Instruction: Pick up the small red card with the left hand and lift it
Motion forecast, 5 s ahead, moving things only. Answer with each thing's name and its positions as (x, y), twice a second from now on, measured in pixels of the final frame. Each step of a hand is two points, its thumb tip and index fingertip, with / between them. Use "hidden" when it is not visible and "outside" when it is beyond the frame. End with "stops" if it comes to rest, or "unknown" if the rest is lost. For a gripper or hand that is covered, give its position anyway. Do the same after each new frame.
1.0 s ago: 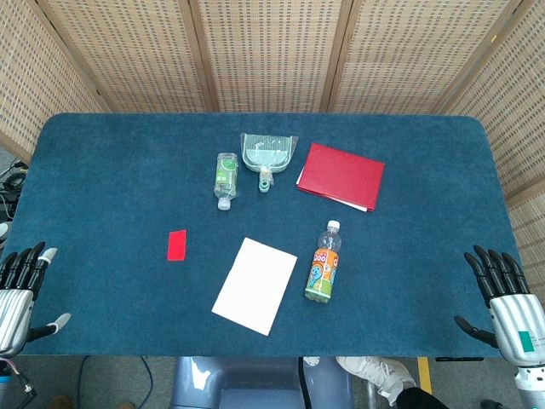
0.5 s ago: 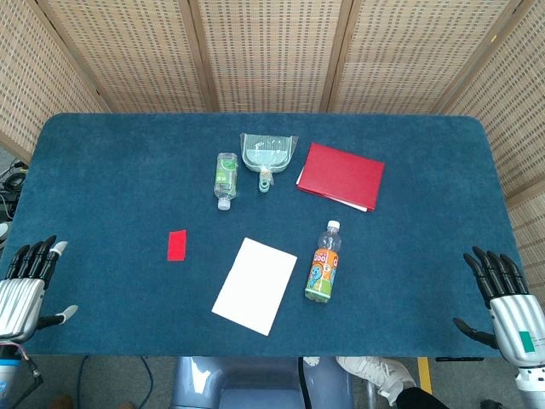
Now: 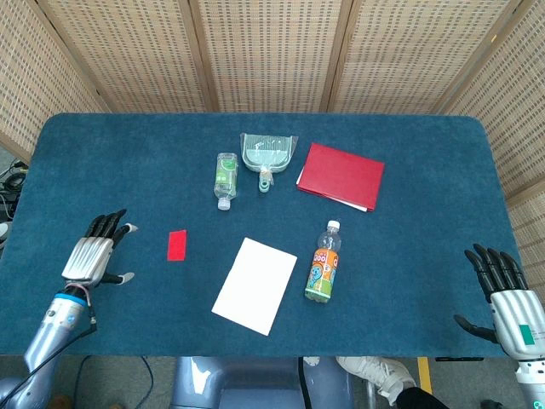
left robot hand: (133, 274)/(136, 228) (157, 268)/(159, 234) (167, 262)/(169, 234) (173, 263)/(176, 235) (175, 263)/(177, 237) (173, 254)/(173, 228) (172, 263)/(174, 235) (171, 265)/(172, 245) (170, 262)/(170, 245) stops

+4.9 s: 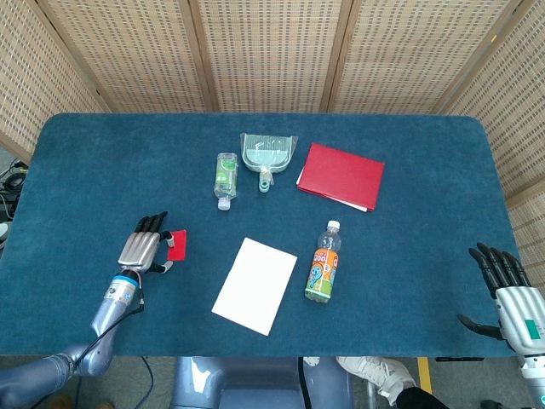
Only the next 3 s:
small red card: (176, 245) (177, 244) (177, 244) (177, 242) (169, 211) (187, 210) (227, 284)
left robot hand: (171, 262)/(172, 245) (172, 256)/(174, 245) (173, 255)/(175, 250) (173, 250)/(175, 246) (163, 208)/(164, 203) (176, 210)/(177, 205) (217, 278)/(220, 273)

